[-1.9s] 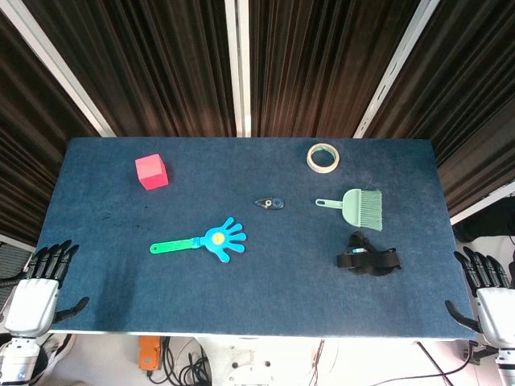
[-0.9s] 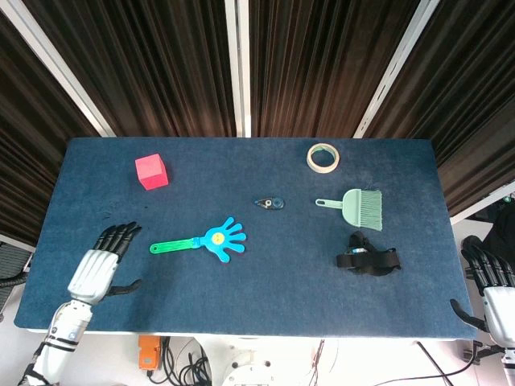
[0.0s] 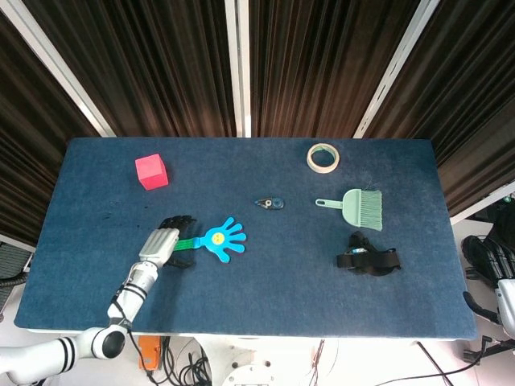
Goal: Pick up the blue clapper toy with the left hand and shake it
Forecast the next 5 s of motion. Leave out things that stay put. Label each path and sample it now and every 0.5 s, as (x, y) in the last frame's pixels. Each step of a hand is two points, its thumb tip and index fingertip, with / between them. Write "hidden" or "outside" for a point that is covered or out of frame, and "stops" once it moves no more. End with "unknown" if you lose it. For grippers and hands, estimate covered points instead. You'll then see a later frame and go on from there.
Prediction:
blue hand-shaped clapper toy: (206, 241) (206, 241) (206, 242) (209, 234) (207, 242) (207, 244) (218, 224) (210, 214) (184, 184) (115, 169) (193, 235)
left robot hand: (192, 264)/(196, 220) (195, 257)/(196, 226) (192, 254)/(191, 233) (195, 244)/(193, 229) (183, 253)/(186, 236) (182, 258)/(182, 242) (196, 246)/(195, 230) (191, 237)/(187, 225) (186, 210)/(176, 214) (170, 209)/(159, 208) (171, 243)/(166, 238)

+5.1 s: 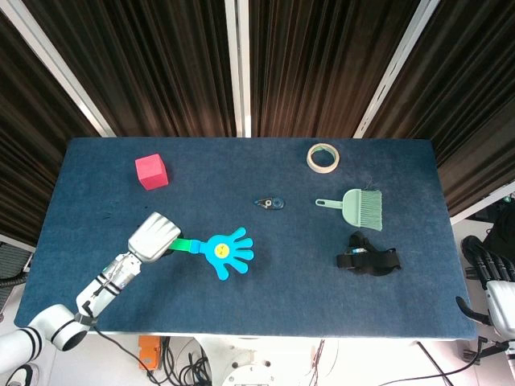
blue hand-shaped clapper toy: (208, 249) (206, 228) (192, 207) (203, 258) (182, 193) (172, 178) (201, 252) (201, 219) (204, 227) (213, 258) (163, 177)
left robot hand: (171, 250)/(167, 244) (185, 237)/(179, 226) (188, 224)/(175, 221) (171, 261)/(168, 251) (178, 218)/(170, 217) (179, 211)/(169, 211) (172, 258)/(168, 248) (187, 233)/(177, 225) (192, 240)/(182, 228) (183, 263)/(179, 252) (179, 204)/(168, 209)

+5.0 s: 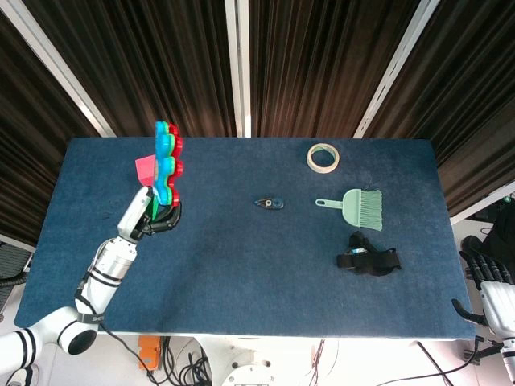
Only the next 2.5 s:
blue hand-shaped clapper toy: (163, 177) (198, 245) (207, 246) (186, 193) (204, 244) (224, 248)
left robot hand: (179, 204)/(168, 209) (178, 253)/(174, 246) (182, 257)/(178, 248) (189, 225)/(179, 222) (178, 250)/(174, 243) (194, 255)/(191, 242)

